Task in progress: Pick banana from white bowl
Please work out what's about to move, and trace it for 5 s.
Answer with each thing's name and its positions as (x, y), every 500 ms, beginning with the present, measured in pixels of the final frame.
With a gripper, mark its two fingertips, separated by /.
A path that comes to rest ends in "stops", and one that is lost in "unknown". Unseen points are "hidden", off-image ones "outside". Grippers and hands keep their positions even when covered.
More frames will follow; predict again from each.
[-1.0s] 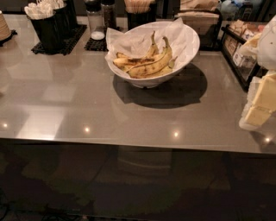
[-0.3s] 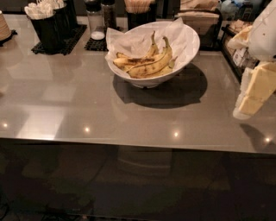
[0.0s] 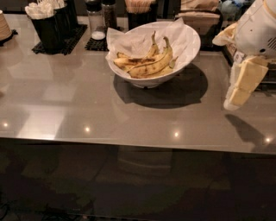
robot gripper with yellow fingers: (229, 107)/(213, 41) (216, 96)/(198, 37) (212, 89)/(192, 32) (197, 72)/(176, 26) (186, 58)/(176, 29) (179, 61)/(164, 24) (164, 62)/(149, 26) (158, 66)/(143, 32) (159, 76)/(144, 44) (156, 78)/(143, 52) (151, 77)/(143, 54)

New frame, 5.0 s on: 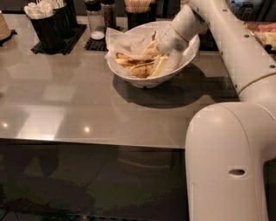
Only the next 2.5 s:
spotted yellow banana: (151, 66) (148, 63) (148, 59) (151, 56) (160, 44) (168, 33)
robot gripper with yellow fingers: (151, 77)/(143, 54) (148, 73)/(143, 56) (149, 69)/(146, 54) (152, 67)/(149, 50) (158, 57)/(155, 37) (163, 47)/(161, 26)

